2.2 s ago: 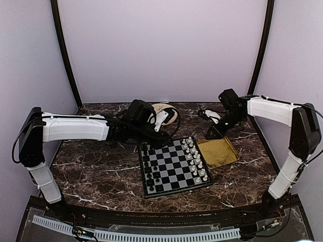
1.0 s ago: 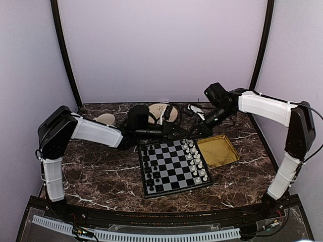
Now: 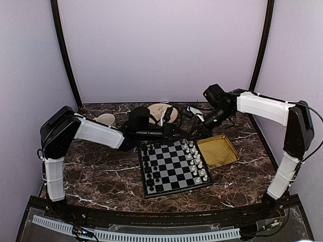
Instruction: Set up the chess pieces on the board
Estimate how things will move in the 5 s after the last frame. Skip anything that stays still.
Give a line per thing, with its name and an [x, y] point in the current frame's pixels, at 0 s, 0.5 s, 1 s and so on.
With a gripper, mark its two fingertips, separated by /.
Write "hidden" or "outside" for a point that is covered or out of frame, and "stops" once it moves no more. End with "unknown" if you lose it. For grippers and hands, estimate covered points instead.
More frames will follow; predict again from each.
robot's left gripper: [186, 137]/[187, 135] [185, 138]/[186, 137] [165, 130]/[169, 129] [144, 124]/[148, 124] [141, 125]/[146, 125] [139, 126]/[144, 126] [138, 128]/[142, 127] [137, 129]/[141, 129] [136, 129]/[141, 129] [136, 130]/[141, 130] [143, 135]/[147, 134]
robot's right gripper: [187, 140]/[188, 138] [187, 142]/[188, 139] [180, 142]/[180, 140] [165, 148]/[166, 146] [165, 158]/[167, 155] [164, 157]/[167, 152] [162, 157]/[165, 152] [164, 156]/[167, 151] [163, 158]/[166, 153] [165, 158]/[166, 155] [170, 150]/[171, 147]

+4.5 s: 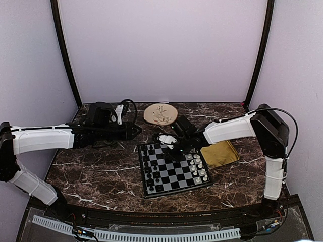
robot's left gripper: [136, 130]/[141, 130] [145, 136]/[148, 134] [158, 139]/[160, 136] [163, 141]/[164, 139] [164, 142]/[165, 140] [165, 142]/[165, 141] [162, 138]/[163, 138] [158, 146]/[158, 147] [159, 151]/[160, 152] [155, 154]/[156, 155] [153, 154]/[155, 156]
robot's right gripper: [165, 157]/[166, 155] [170, 149]/[171, 146] [167, 147]/[167, 144] [165, 146]/[166, 144] [166, 144]/[167, 141] [165, 146]/[167, 142] [192, 140]/[194, 134] [203, 143]/[206, 136] stops

